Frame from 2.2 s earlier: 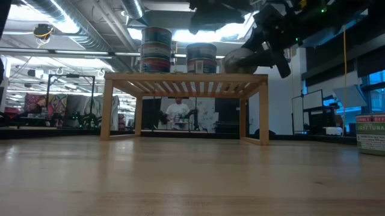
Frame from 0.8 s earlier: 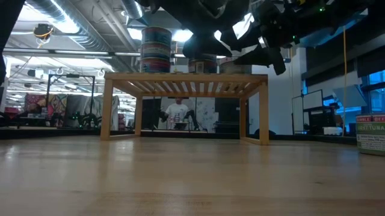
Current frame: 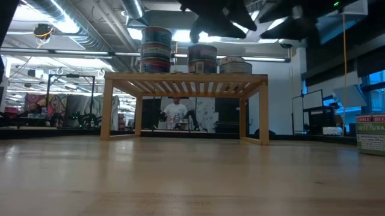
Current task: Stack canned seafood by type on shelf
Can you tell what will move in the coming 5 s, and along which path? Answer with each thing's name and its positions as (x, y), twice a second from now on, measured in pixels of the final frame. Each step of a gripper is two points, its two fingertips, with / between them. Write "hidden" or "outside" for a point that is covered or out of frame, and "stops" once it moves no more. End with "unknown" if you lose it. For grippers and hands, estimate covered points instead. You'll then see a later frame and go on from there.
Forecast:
green tuna can: (383, 125) (383, 125) (380, 125) (378, 125) (375, 125) (374, 125) (370, 125) (363, 125) (353, 124) (347, 122) (343, 123)
green tuna can: (383, 145) (383, 145) (381, 145) (378, 145) (376, 145) (374, 145) (370, 144) (364, 144) (353, 143) (344, 141) (344, 142)
robot's left gripper: (246, 36)/(255, 29) (260, 19)/(269, 10) (260, 19)/(269, 10) (260, 19)/(269, 10) (259, 19)/(269, 10) (259, 19)/(269, 10) (260, 19)/(269, 10) (260, 19)/(269, 10) (260, 19)/(269, 10) (260, 17)/(269, 10) (268, 13)/(276, 5)
robot's right gripper: (259, 38)/(257, 23) (313, 25)/(298, 21) outside/(367, 61) outside outside outside/(371, 107) outside/(383, 116) outside/(378, 123) (371, 122)/(367, 120) (371, 118)/(371, 118) (366, 116)/(366, 116)

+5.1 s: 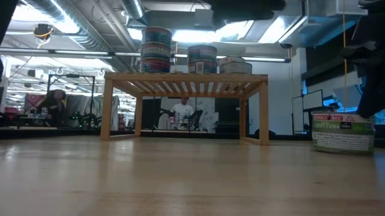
green tuna can: (343, 124) (342, 124) (340, 122) (336, 120) (331, 118) (336, 121) (336, 121) (334, 121) stops
robot's left gripper: (273, 15)/(282, 7) (292, 68)/(302, 72) (315, 82)/(326, 92) (321, 100)/(329, 114) (321, 99)/(327, 116) (321, 112)/(325, 132) (321, 112)/(325, 131) (320, 112)/(324, 131) (321, 110)/(323, 130) (318, 109)/(319, 130) (310, 111)/(310, 130)
robot's right gripper: (365, 116)/(365, 116) (361, 114)/(361, 114) (357, 112)/(357, 112) (353, 110)/(353, 110) (347, 106)/(346, 106) (344, 104)/(344, 104) (347, 105)/(347, 105) (344, 99)/(344, 99) (351, 113)/(351, 113) stops

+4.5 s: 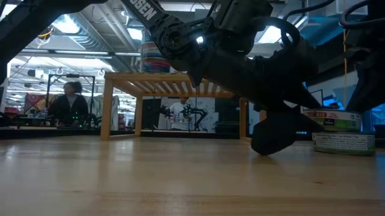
green tuna can: (331, 121) (332, 121) (332, 121) (336, 121) (340, 122) (344, 123) (342, 122) (347, 123) stops
robot's left gripper: (318, 109)/(319, 130) (310, 111)/(310, 130) (316, 110)/(314, 131) (319, 111)/(316, 131) (321, 111)/(318, 131) (321, 112)/(318, 132) (321, 112)/(318, 132) (325, 111)/(321, 132) stops
robot's right gripper: (353, 115)/(353, 115) (353, 115)/(353, 115) (353, 115)/(353, 115) (350, 114)/(350, 114) (347, 104)/(347, 104) (351, 110)/(351, 110) (348, 116)/(348, 116) (364, 99)/(364, 99) outside outside/(371, 113) (379, 117)/(375, 115)

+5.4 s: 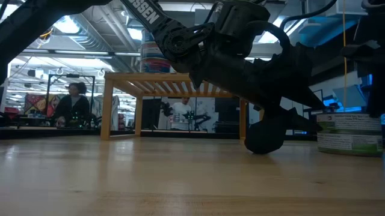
green tuna can: (349, 124) (353, 121) (353, 120) (353, 119) (353, 119) (352, 118) (351, 118) (348, 116) (346, 114) stops
robot's left gripper: (326, 111)/(322, 132) (326, 111)/(322, 132) (330, 110)/(325, 132) (333, 109)/(329, 132) (331, 108)/(328, 131) (332, 108)/(329, 131) (330, 108)/(329, 130) (338, 108)/(336, 131) (339, 108)/(337, 132) (339, 108)/(336, 132) (338, 105)/(335, 129)
robot's right gripper: (377, 116)/(377, 116) (376, 110)/(376, 110) (374, 108)/(374, 108) (373, 107)/(373, 107) (372, 106)/(372, 106) (372, 106)/(372, 106) (371, 106)/(371, 106) (370, 105)/(370, 105) (366, 102)/(366, 102) (364, 100)/(364, 100) (363, 100)/(363, 100)

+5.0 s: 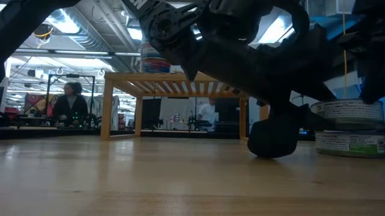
green tuna can: (347, 113) (349, 112) (351, 112) (356, 100) (348, 78) (312, 49) (271, 31) (256, 41) (244, 51) (241, 56) (239, 51)
robot's left gripper: (338, 105)/(335, 129) (344, 99)/(340, 124) (345, 101)/(342, 119) (349, 99)/(346, 118) (342, 66)/(344, 84) (304, 39)/(305, 54) (269, 22)/(270, 34) (251, 32)/(251, 43) (244, 47)/(244, 58) (242, 51)/(242, 61) (241, 44)/(242, 54)
robot's right gripper: (363, 100)/(363, 100) (364, 100)/(364, 100) (370, 101)/(368, 101) (373, 79)/(355, 77) (346, 47)/(335, 46) (318, 14)/(314, 15) (309, 1)/(309, 2) (293, 28)/(294, 26) (274, 31)/(272, 31) (256, 41)/(253, 40) (253, 47)/(250, 44)

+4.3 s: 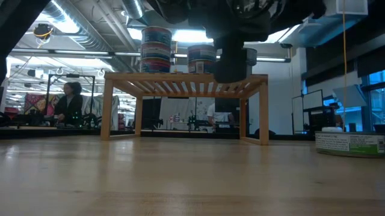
green tuna can: (241, 58) (239, 53) (238, 49) (236, 54) (238, 58) (235, 60) (235, 60) (235, 60) (235, 60) hidden hidden
robot's left gripper: (242, 51)/(242, 61) (243, 50)/(243, 60) (239, 38)/(240, 48) (239, 46)/(240, 56) (240, 51)/(240, 61) (240, 48)/(240, 64) (245, 43)/(245, 59) (250, 37)/(250, 54) (277, 36)/(282, 50) (318, 44)/(332, 47) (335, 83)/(350, 91)
robot's right gripper: (265, 36)/(262, 34) (254, 49)/(251, 46) (249, 42)/(247, 39) (247, 48)/(244, 45) (246, 53)/(244, 49) (247, 55)/(244, 51) (248, 55)/(246, 51) (257, 61)/(255, 57) (284, 40)/(280, 39) (361, 26)/(345, 32) outside/(380, 63)

